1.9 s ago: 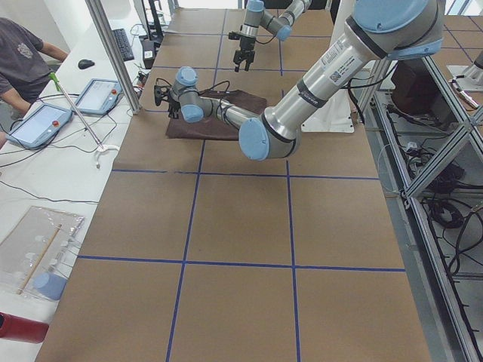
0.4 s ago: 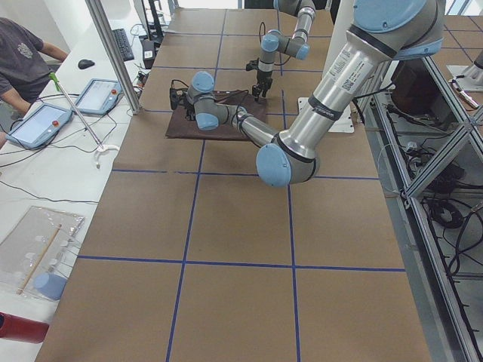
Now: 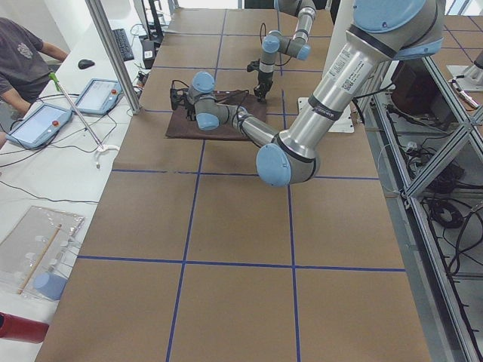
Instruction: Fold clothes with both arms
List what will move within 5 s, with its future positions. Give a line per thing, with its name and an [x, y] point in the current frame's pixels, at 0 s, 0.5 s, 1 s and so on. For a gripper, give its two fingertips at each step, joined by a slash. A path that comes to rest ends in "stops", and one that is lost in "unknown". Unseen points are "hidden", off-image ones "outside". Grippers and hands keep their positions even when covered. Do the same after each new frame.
robot's left gripper: [188, 117]/[187, 109] [188, 117]/[187, 108] [188, 117]/[187, 108] [188, 117]/[187, 108] [188, 117]/[187, 108] [188, 117]/[187, 108] [200, 117]/[198, 109] [241, 122]/[239, 113] [268, 128]/[264, 120] [272, 132]/[268, 125] [273, 135]/[269, 128]
robot's right gripper: [259, 102]/[264, 99] [262, 100]/[262, 100] [261, 100]/[262, 99] [260, 102]/[265, 98] [261, 102]/[266, 99] [263, 101]/[263, 101] [263, 98]/[263, 98] [266, 91]/[267, 91] stops

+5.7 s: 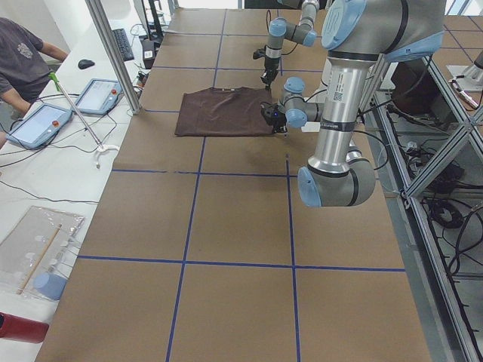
robot's left gripper: [274, 133]/[273, 131] [274, 122]/[274, 122] [273, 105]/[273, 104] [237, 107]/[237, 107] [208, 113]/[208, 113] [179, 126]/[178, 119] [171, 130]/[170, 119] [160, 160]/[165, 148] [157, 205]/[167, 192] [187, 227]/[197, 203] [214, 243]/[220, 218]
robot's right gripper: [268, 90]/[268, 90] [272, 89]/[272, 89] [269, 77]/[270, 77] [238, 73]/[239, 73] [216, 80]/[216, 80] [196, 85]/[199, 83] [182, 69]/[191, 64] [188, 38]/[194, 33] [206, 11]/[207, 4] [220, 6]/outside [223, 7]/[224, 1]

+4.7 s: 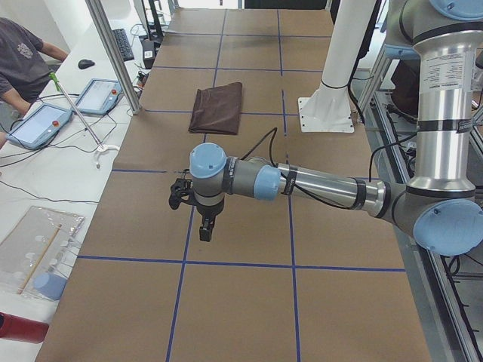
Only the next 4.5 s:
robot's left gripper: [207, 237]/[214, 212] [214, 244]/[221, 219] [211, 238]/[218, 213] [213, 229]/[220, 204] [217, 231]/[224, 206] [216, 232]/[223, 206] [214, 227]/[222, 202] [213, 227]/[221, 202] [211, 224]/[219, 199] [209, 225]/[217, 200]
robot's right gripper: [222, 7]/[222, 1] [225, 8]/[226, 2] [229, 11]/[229, 5] [228, 10]/[228, 4] [228, 10]/[227, 4] [227, 12]/[227, 6] stops

